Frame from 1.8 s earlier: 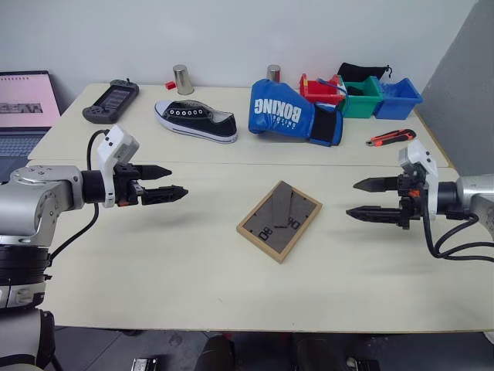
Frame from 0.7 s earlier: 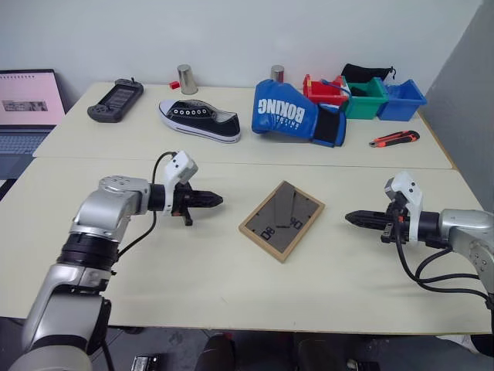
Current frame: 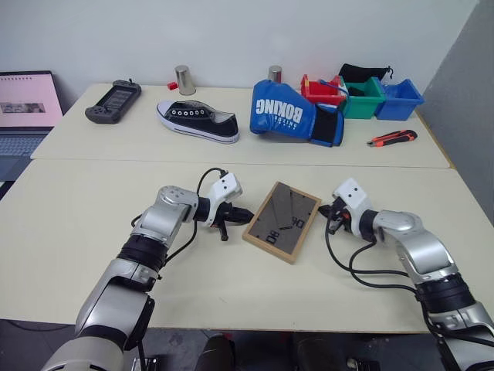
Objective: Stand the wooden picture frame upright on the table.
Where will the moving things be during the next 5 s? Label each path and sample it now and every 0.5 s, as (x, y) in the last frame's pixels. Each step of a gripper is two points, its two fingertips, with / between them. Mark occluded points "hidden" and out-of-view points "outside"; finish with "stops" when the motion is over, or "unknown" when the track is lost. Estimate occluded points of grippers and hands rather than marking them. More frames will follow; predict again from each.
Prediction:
wooden picture frame: (283, 222) (280, 224) (279, 228) (265, 228) (250, 225) (247, 225) stops
left gripper: (253, 216)/(254, 219) (249, 223)/(249, 226) (242, 226)/(242, 230) (236, 223)/(236, 226) (223, 219)/(223, 222) (220, 218)/(220, 221) (221, 214)/(221, 217) (213, 213)/(213, 216) (207, 226)/(203, 228) (212, 227)/(206, 231) (214, 229)/(208, 233)
right gripper: (318, 208)/(318, 210) (307, 210)/(307, 212) (303, 219)/(303, 221) (290, 222)/(290, 225) (278, 224)/(278, 226) (275, 223)/(275, 225) (275, 223)/(275, 225) (286, 224)/(286, 226) (303, 205)/(303, 208) (289, 200)/(289, 202) (288, 204)/(288, 206)

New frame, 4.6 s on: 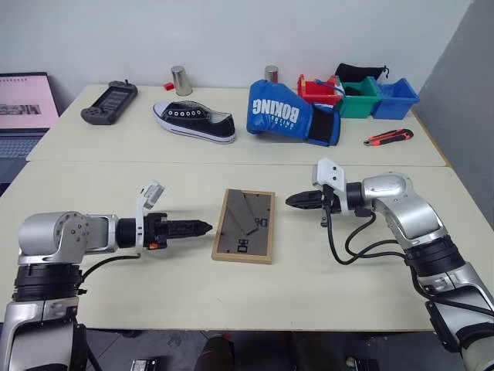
wooden picture frame: (245, 226) (245, 226) (245, 226) (246, 226) (247, 226) (246, 226) (237, 223) (232, 224) (228, 224) (229, 220) (229, 217)
left gripper: (213, 226)/(207, 231) (214, 229)/(208, 234) (217, 232)/(211, 236) (225, 230)/(215, 235) (231, 227)/(218, 233) (231, 226)/(218, 231) (231, 228)/(218, 233) (230, 231)/(218, 235) (229, 234)/(218, 238) (230, 234)/(224, 237) (231, 233)/(226, 236)
right gripper: (286, 200)/(286, 202) (289, 205)/(289, 207) (293, 211)/(293, 213) (293, 220)/(293, 223) (287, 227)/(287, 230) (273, 228)/(273, 230) (263, 229)/(263, 231) (260, 226)/(260, 228) (256, 223)/(256, 225) (256, 216)/(256, 218) (255, 211)/(255, 213)

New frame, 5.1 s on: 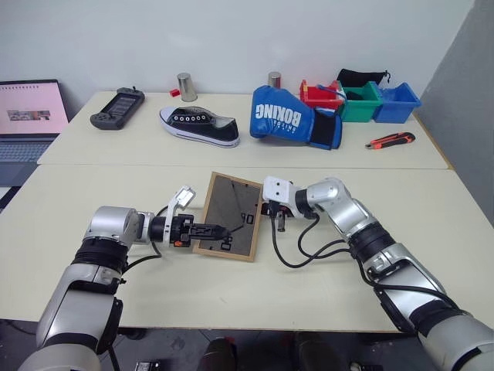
wooden picture frame: (229, 217) (228, 214) (228, 210) (228, 199) (229, 186) (235, 193) (234, 190) (235, 191) (233, 194) (234, 199) (245, 200)
left gripper: (231, 233)/(226, 236) (230, 231)/(225, 234) (235, 227)/(230, 230) (236, 216)/(232, 219) (239, 205)/(234, 208) (243, 213)/(239, 216) (247, 213)/(242, 216) (246, 211)/(241, 214) (243, 213)/(238, 216) (243, 218)/(238, 221) (254, 218)/(249, 221)
right gripper: (255, 209)/(255, 212) (253, 203)/(253, 206) (262, 185)/(262, 188) (255, 139)/(255, 141) (245, 143)/(245, 145) (229, 160)/(231, 163) (239, 165)/(241, 169) (239, 163)/(240, 167) (271, 162)/(271, 165) (310, 178)/(312, 190) (291, 166)/(293, 198)

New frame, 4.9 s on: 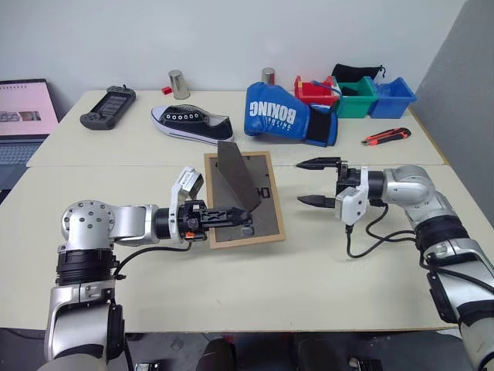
wooden picture frame: (243, 199) (252, 206) (252, 203) (252, 201) (250, 210) (250, 215) (250, 217) (250, 218) stops
left gripper: (252, 216)/(248, 220) (259, 223)/(254, 226) (260, 220)/(255, 223) (262, 218)/(257, 221) (257, 227)/(253, 230) (255, 232)/(251, 236) (255, 235)/(251, 238) (255, 236)/(251, 239) (255, 237)/(251, 240) stops
right gripper: (296, 165)/(297, 198) (272, 167)/(275, 198) (268, 175)/(270, 196) (263, 182)/(266, 194) (284, 170)/(287, 187) (299, 147)/(301, 157) (284, 148)/(285, 152) (260, 166)/(261, 170) (242, 182)/(243, 188) (247, 140)/(243, 160) (323, 163)/(326, 184)

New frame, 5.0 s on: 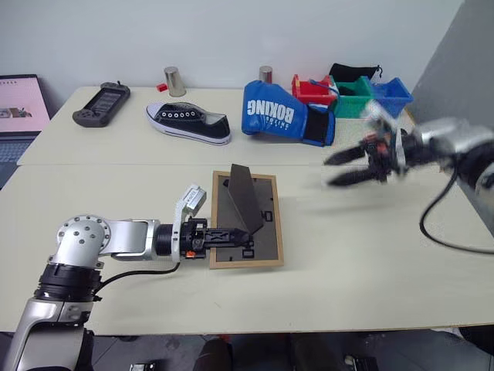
wooden picture frame: (246, 220) (247, 220) (247, 220) (249, 220) (248, 218) (246, 216) (258, 212) (277, 192) (267, 185) (248, 182) (243, 181)
left gripper: (252, 237)/(247, 240) (252, 237)/(247, 240) (252, 238)/(248, 241) (254, 237)/(249, 241) (255, 236)/(250, 240) (255, 235)/(250, 239) (245, 226)/(234, 234) (197, 197)/(210, 208) (183, 187)/(206, 201) (180, 182)/(208, 199) (183, 183)/(211, 201)
right gripper: (323, 163)/(326, 184) (300, 181)/(305, 208) (277, 190)/(280, 218) (264, 190)/(269, 214) (261, 194)/(266, 211) (260, 199)/(263, 208) (272, 195)/(274, 205) (296, 182)/(296, 195) (286, 183)/(283, 195) (266, 187)/(259, 196) (270, 193)/(263, 206)

